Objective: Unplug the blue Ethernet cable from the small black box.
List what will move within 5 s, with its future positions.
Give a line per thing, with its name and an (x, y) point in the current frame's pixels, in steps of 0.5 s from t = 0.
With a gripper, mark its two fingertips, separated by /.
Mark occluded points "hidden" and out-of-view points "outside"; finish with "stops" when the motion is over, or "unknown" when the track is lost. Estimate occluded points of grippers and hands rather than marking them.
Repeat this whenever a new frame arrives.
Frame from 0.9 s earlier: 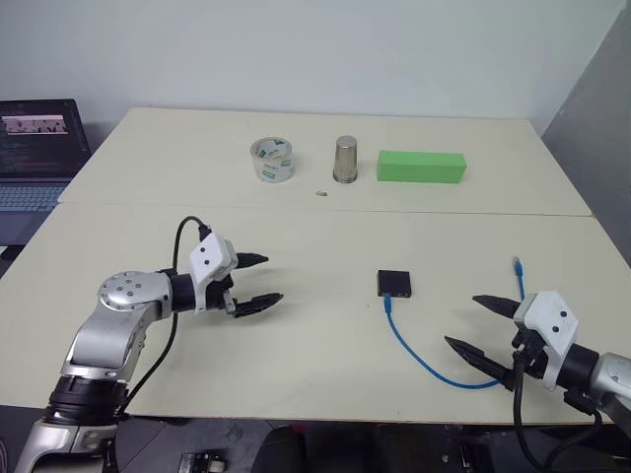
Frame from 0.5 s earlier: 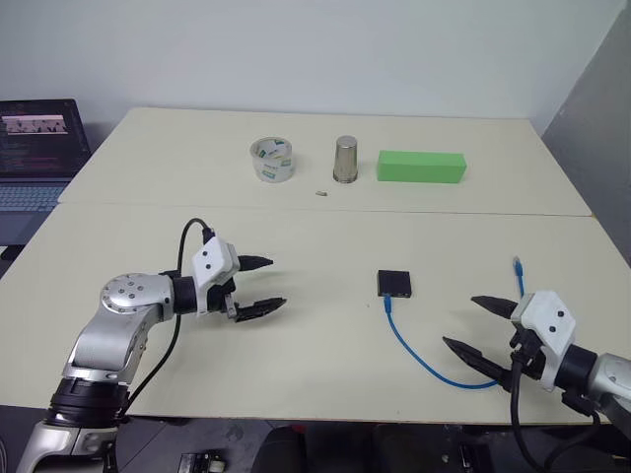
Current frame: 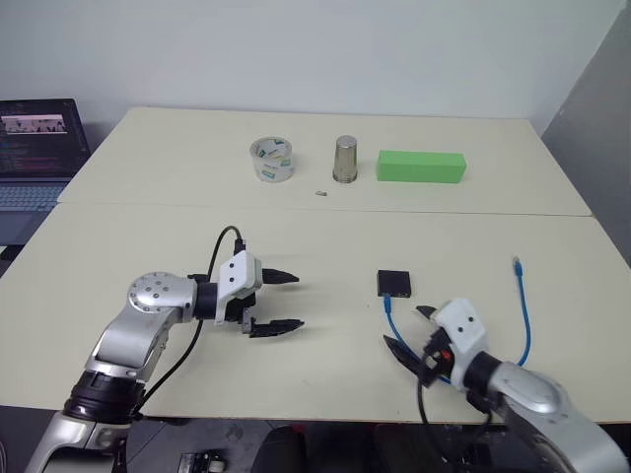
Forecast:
small black box: (393, 284) (388, 276) (383, 269) (359, 267) (334, 267) (334, 268) (336, 276) stops
blue Ethernet cable: (469, 344) (480, 336) (491, 329) (482, 311) (469, 295) (470, 296) (471, 305) stops
left gripper: (300, 279)/(305, 322) (305, 271)/(312, 310) (310, 263)/(320, 298) (324, 260)/(330, 283) (337, 263)/(337, 268) (337, 264)/(336, 269) (338, 270)/(337, 276) stops
right gripper: (416, 307)/(383, 335) (408, 296)/(387, 314) (400, 284)/(392, 293) (379, 275)/(377, 283) (357, 267)/(359, 277) (357, 265)/(355, 283) (363, 271)/(356, 296) (360, 276)/(353, 295) (359, 280)/(356, 292) (361, 280)/(357, 293) (361, 283)/(356, 298)

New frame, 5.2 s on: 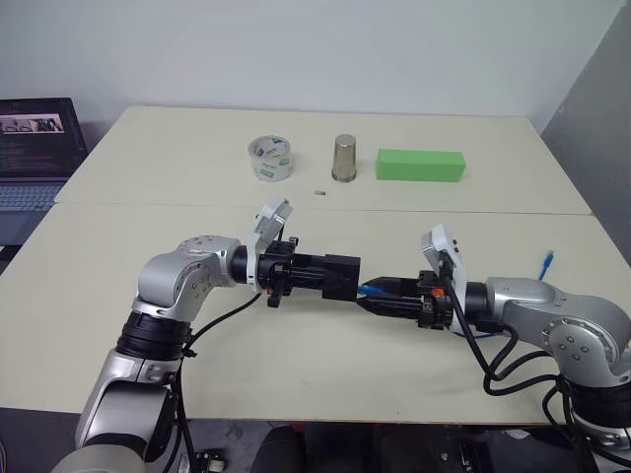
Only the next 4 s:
small black box: (341, 278) (341, 279) (341, 279) (337, 280) (326, 274) (301, 245) (273, 226) stops
blue Ethernet cable: (471, 308) (471, 308) (471, 309) (475, 311) (496, 305) (503, 301) stops
left gripper: (343, 272)/(342, 278) (343, 273)/(342, 279) (343, 274)/(342, 280) (340, 277)/(339, 283) (329, 271)/(329, 277) (304, 241)/(307, 246) (268, 222)/(276, 229) (249, 229)/(267, 246) (242, 226)/(262, 250)
right gripper: (361, 285)/(356, 301) (360, 285)/(356, 300) (359, 287)/(357, 297) (368, 284)/(364, 292) (411, 256)/(407, 263) (416, 241)/(399, 262) (400, 246)/(384, 279) (428, 248)/(409, 277) (460, 247)/(439, 274)

